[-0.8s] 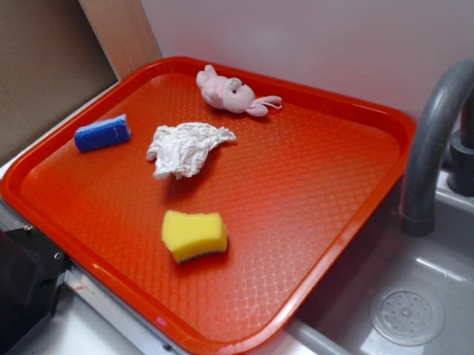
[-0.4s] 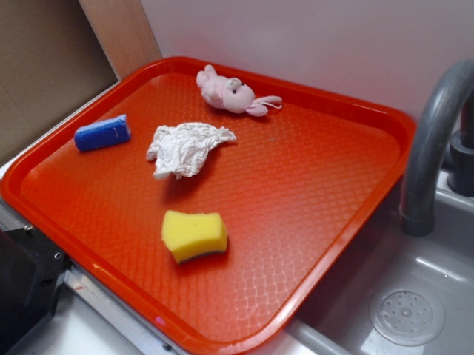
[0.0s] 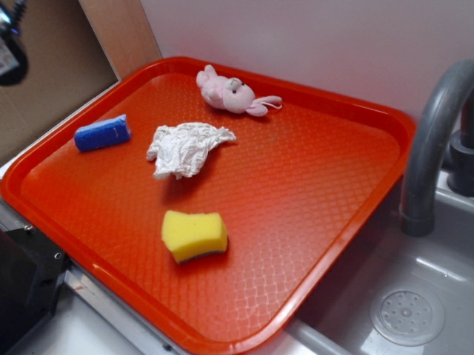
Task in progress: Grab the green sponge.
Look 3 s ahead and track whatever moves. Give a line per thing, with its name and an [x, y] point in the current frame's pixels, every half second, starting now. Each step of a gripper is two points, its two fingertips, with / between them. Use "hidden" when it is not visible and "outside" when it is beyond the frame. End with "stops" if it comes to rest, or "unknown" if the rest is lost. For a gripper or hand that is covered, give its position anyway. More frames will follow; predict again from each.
yellow sponge with green scouring pad: [195, 236] [195, 236] [195, 236] [195, 236] [195, 236] [191, 219] [189, 209]
robot's right gripper: [20, 20]/[29, 42] [150, 97]/[132, 146] [180, 154]/[166, 209] [199, 183]/[195, 237] [213, 213]/[209, 266] [210, 214]/[209, 252] [199, 128]/[211, 157]

